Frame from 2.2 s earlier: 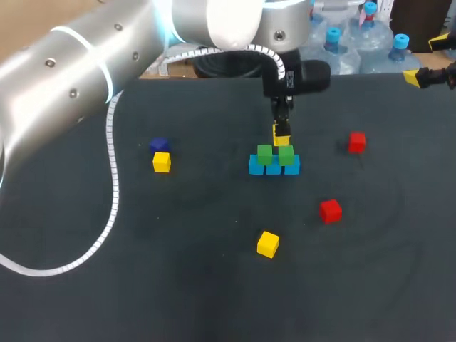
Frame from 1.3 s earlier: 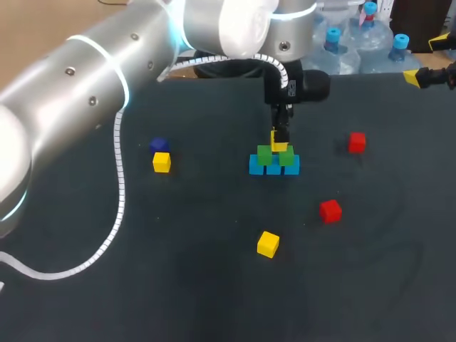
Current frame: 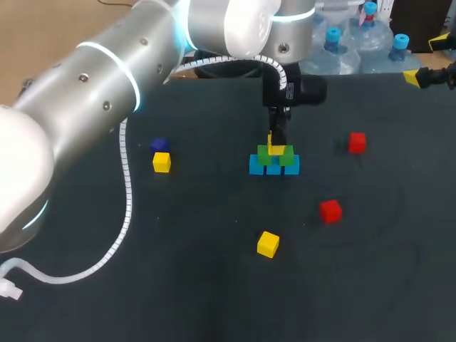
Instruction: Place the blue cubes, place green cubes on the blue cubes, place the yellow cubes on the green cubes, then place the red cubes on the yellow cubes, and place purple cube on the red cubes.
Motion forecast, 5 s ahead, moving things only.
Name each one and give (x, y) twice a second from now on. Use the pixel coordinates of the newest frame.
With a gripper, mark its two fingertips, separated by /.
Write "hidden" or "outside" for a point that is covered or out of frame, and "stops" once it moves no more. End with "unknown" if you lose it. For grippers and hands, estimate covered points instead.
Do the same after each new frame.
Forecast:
robot's left gripper: (277, 143)/(278, 151) (278, 143)/(279, 151) (277, 138)/(279, 157) (267, 123)/(269, 133) (234, 127)/(237, 140) (193, 138)/(196, 154) (167, 161)/(165, 183) (167, 155)/(164, 185) (168, 150)/(165, 179) (166, 149)/(163, 177) (163, 154)/(161, 178)

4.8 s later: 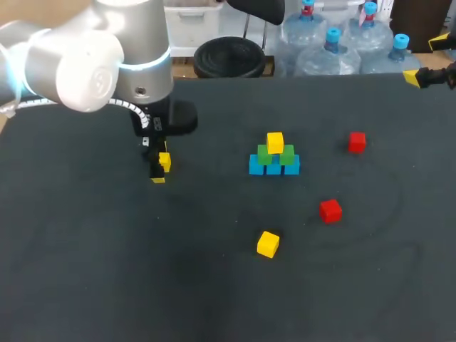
yellow cube: (162, 162) (174, 156) (203, 143) (243, 132) (258, 133) (259, 134) (259, 138) stops
robot's left gripper: (162, 152)/(159, 179) (166, 163)/(165, 174) (202, 127)/(202, 137) (249, 122)/(247, 131) (262, 125)/(260, 134) (261, 126)/(259, 135) (259, 131)/(259, 139) (261, 132)/(261, 141) stops

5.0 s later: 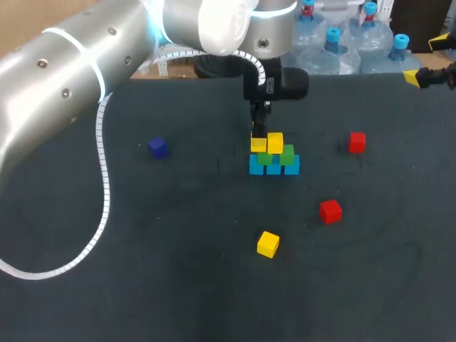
robot's left gripper: (259, 134)/(259, 143) (260, 134)/(260, 143) (261, 135)/(261, 144) (261, 136)/(261, 145) (261, 128)/(261, 153) (247, 112)/(249, 137) (220, 91)/(229, 118) (198, 82)/(210, 112) (173, 92)/(185, 123) (146, 68)/(163, 100) (146, 45)/(161, 80)

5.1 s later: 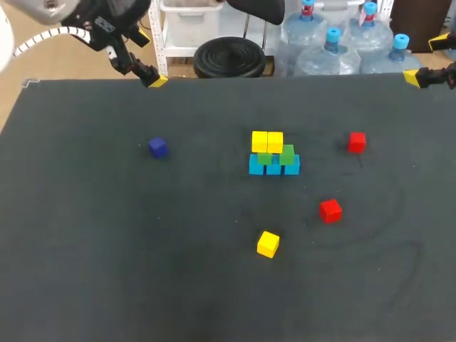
yellow cube: (268, 244) (268, 244) (268, 244) (268, 244) (268, 244) (268, 244) (268, 244) (268, 244) (268, 244) (281, 234) (302, 218)
robot's right gripper: (408, 75)/(433, 46) (396, 65)/(416, 27) (371, 132)/(368, 86) (362, 170)/(336, 123) (337, 189)/(296, 157) (327, 218)/(285, 185) (326, 246)/(279, 222) (308, 259)/(264, 235) (289, 250)/(247, 227) (273, 243)/(256, 234) (283, 232)/(270, 224)

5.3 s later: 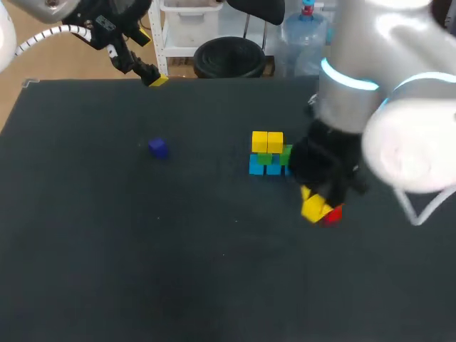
yellow cube: (314, 208) (328, 175) (327, 152) (310, 144) (303, 142) (296, 140) (293, 142) stops
robot's right gripper: (320, 212)/(307, 202) (353, 180)/(347, 168) (330, 156)/(327, 144) (314, 149)/(312, 137) (306, 141)/(303, 130) (300, 144)/(298, 134) (297, 147)/(294, 137) stops

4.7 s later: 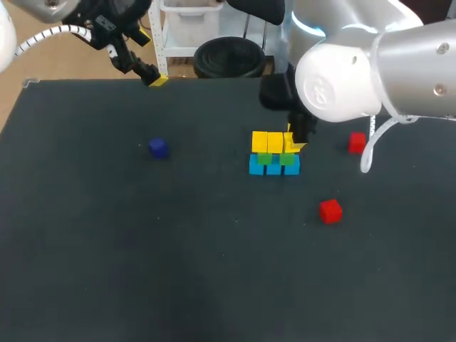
robot's right gripper: (296, 146)/(294, 136) (296, 150)/(293, 135) (298, 156)/(292, 129) (296, 148)/(293, 138) (296, 148)/(294, 138) (296, 148)/(293, 138) (295, 148)/(292, 138) (298, 158)/(291, 133) (312, 143)/(308, 115) (348, 132)/(349, 102) (362, 146)/(363, 114)

